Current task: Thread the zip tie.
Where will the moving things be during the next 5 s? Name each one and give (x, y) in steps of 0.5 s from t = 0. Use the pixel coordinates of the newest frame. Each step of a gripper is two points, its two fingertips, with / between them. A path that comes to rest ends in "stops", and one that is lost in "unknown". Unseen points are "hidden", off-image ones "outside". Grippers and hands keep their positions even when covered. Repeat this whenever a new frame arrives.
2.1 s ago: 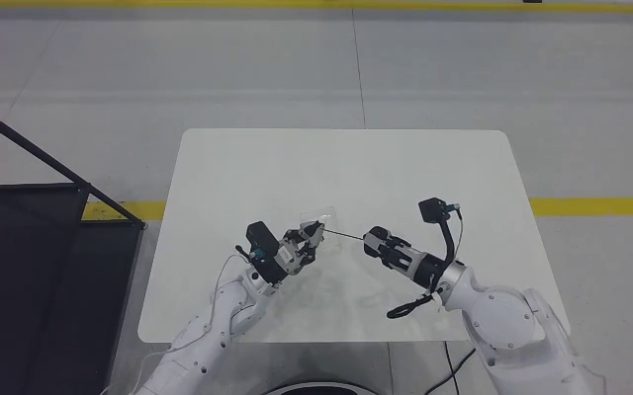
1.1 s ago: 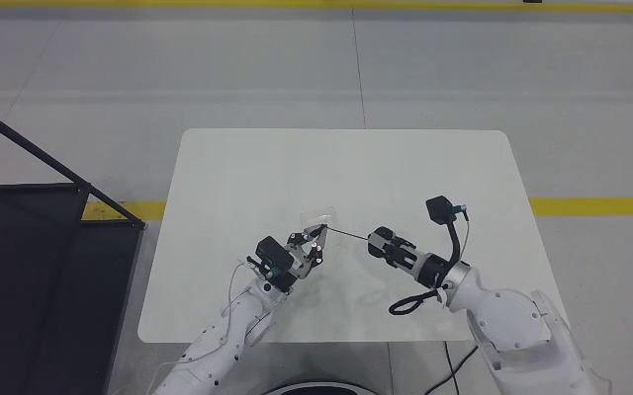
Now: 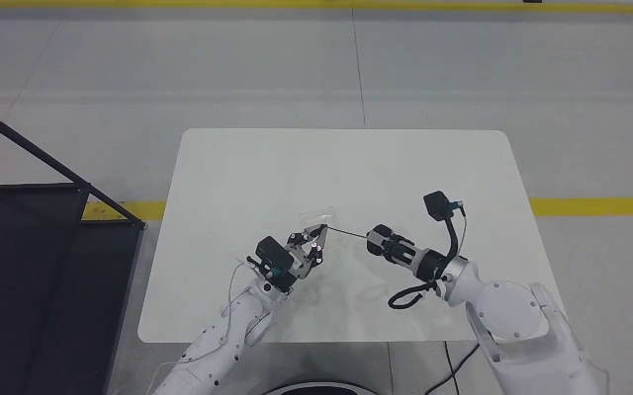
black zip tie: (350, 233) (349, 234) (347, 233) (345, 233) (344, 233) (343, 231) (343, 231) (346, 229) (342, 229) (336, 227) (330, 227)
robot's right gripper: (366, 233)/(367, 233) (365, 233)/(366, 233) (362, 229)/(362, 229) (360, 232)/(360, 232) (357, 231)/(357, 231) (354, 229)/(354, 229) (352, 229)/(352, 229) (357, 224)/(357, 224) (349, 227)/(349, 227) stops

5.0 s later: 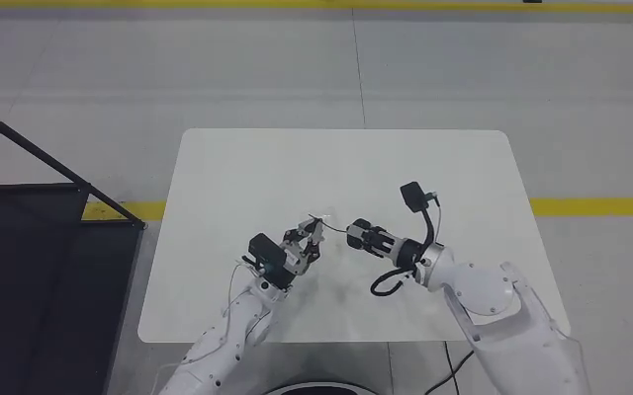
robot's right gripper: (347, 228)/(347, 228) (351, 218)/(351, 218) (350, 226)/(350, 226) (351, 220)/(351, 220) (348, 216)/(362, 231) (338, 225)/(357, 238) (337, 230)/(341, 233) (338, 230)/(338, 230) stops

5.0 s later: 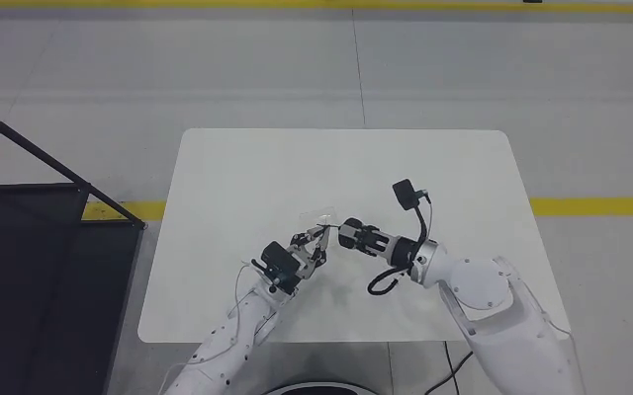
black zip tie: (336, 227) (337, 233) (331, 227) (318, 215) (315, 211) (317, 209) stops
robot's left gripper: (329, 224)/(329, 224) (333, 225)/(333, 225) (325, 219)/(325, 219) (313, 205)/(313, 205) (312, 200)/(313, 200) (314, 199)/(314, 199) (313, 191)/(313, 191) stops
robot's right gripper: (338, 227)/(338, 227) (337, 233)/(338, 233) (338, 232)/(340, 233) (343, 225)/(358, 232) (340, 214)/(361, 223) (336, 218)/(353, 225) (336, 213)/(345, 218) (336, 215)/(348, 221) (326, 217)/(331, 219) stops

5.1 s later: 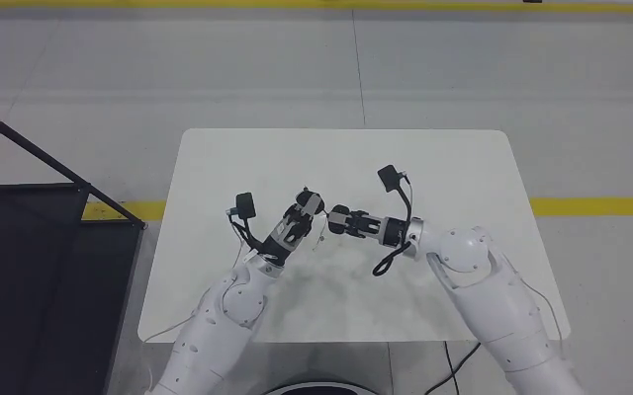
black zip tie: (319, 206) (325, 203) (333, 201) (343, 198) (353, 196) (355, 194) (356, 191) (352, 196) (347, 199) (344, 197) (344, 195)
black zip tie: (307, 191) (312, 187) (316, 183) (320, 179) (324, 176) (325, 172) (325, 168) (320, 171) (315, 175) stops
robot's left gripper: (317, 193)/(318, 193) (320, 193)/(320, 193) (317, 199)/(333, 221) (302, 210)/(305, 239) (296, 212)/(292, 237) (311, 210)/(280, 208) (326, 223)/(287, 205) (335, 219)/(284, 189) (342, 206)/(318, 190) (336, 202)/(313, 189) (332, 197)/(314, 186)
robot's right gripper: (327, 215)/(327, 215) (328, 215)/(328, 215) (339, 205)/(339, 205) (356, 200)/(356, 200) (369, 198)/(368, 199) (370, 199)/(370, 200) (373, 194)/(372, 195) (368, 202)/(367, 202) (363, 204)/(363, 204) (362, 199)/(361, 200) (360, 198)/(360, 199)

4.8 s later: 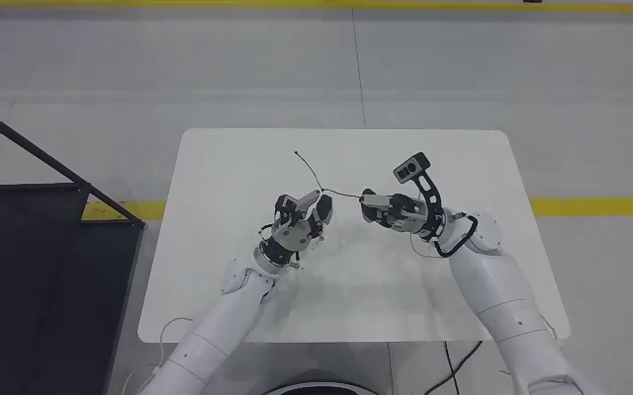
black zip tie: (344, 195) (344, 195) (344, 194) (351, 195) (363, 196) (379, 192) (371, 184) (358, 200) (347, 210) (343, 213) (335, 221)
black zip tie: (314, 172) (310, 176) (312, 173) (325, 180) (342, 202) (350, 222) (347, 203) (340, 210) (334, 215) (331, 217) (327, 221)
robot's left gripper: (334, 200)/(313, 188) (332, 195)/(316, 186) (324, 191)/(323, 190) (331, 201)/(331, 201) (339, 221)/(339, 221) (339, 238)/(339, 238) (336, 242)/(336, 242) (311, 229)/(280, 222) (278, 221)/(244, 223) (258, 201)/(234, 211) (226, 188)/(229, 210)
robot's right gripper: (361, 198)/(361, 198) (360, 199)/(360, 200) (360, 199)/(360, 199) (369, 192)/(368, 192) (379, 184)/(379, 185) (394, 177)/(393, 177) (395, 177)/(394, 177) (381, 198)/(380, 198) (363, 212)/(363, 212) (343, 225)/(343, 225) (331, 233)/(331, 232)

